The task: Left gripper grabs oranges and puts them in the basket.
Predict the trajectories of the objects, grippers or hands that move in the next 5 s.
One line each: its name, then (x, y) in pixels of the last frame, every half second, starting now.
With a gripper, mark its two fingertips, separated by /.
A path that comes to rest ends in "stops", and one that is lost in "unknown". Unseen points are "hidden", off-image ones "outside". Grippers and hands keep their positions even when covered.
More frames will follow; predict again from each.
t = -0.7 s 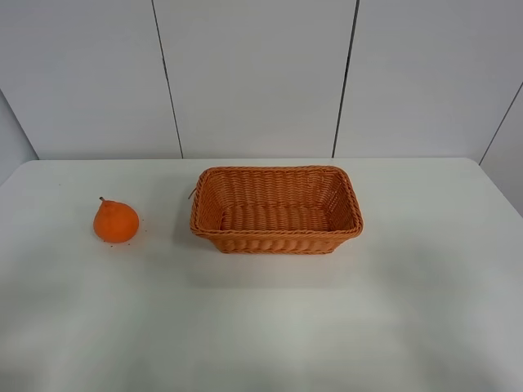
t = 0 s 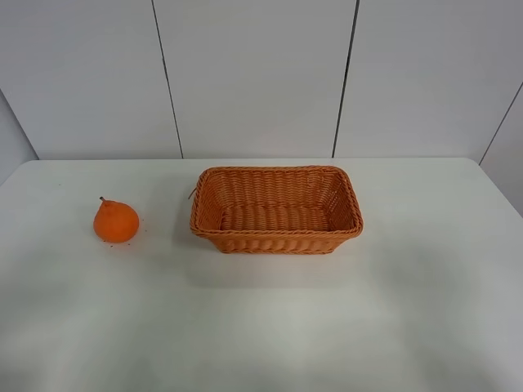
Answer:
orange with stem: (116, 221) (116, 221) (116, 221) (116, 221) (116, 221) (116, 222) (117, 222) (106, 192) (110, 148) (196, 137) (265, 187)
black robot gripper: outside outside (22, 190)/(61, 189) (75, 180)/(119, 180) (87, 201)/(127, 202) (87, 216)/(127, 216) (95, 214)/(122, 218) (87, 183)/(109, 190) (91, 137)/(114, 147) (179, 126)/(199, 138) (251, 174)/(268, 185)

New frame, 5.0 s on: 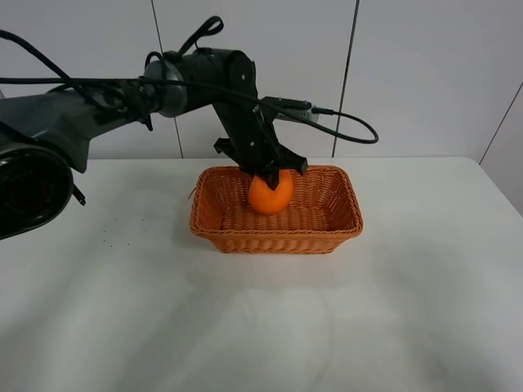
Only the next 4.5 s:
orange with stem: (270, 191) (264, 208) (252, 214) stops
black robot gripper: (257, 178)/(273, 189) (248, 196)/(280, 208) (249, 167)/(287, 179) (205, 135)/(243, 144) (143, 131)/(186, 136) (81, 133)/(128, 135) (19, 136)/(71, 133) (0, 192)/(21, 189) outside outside

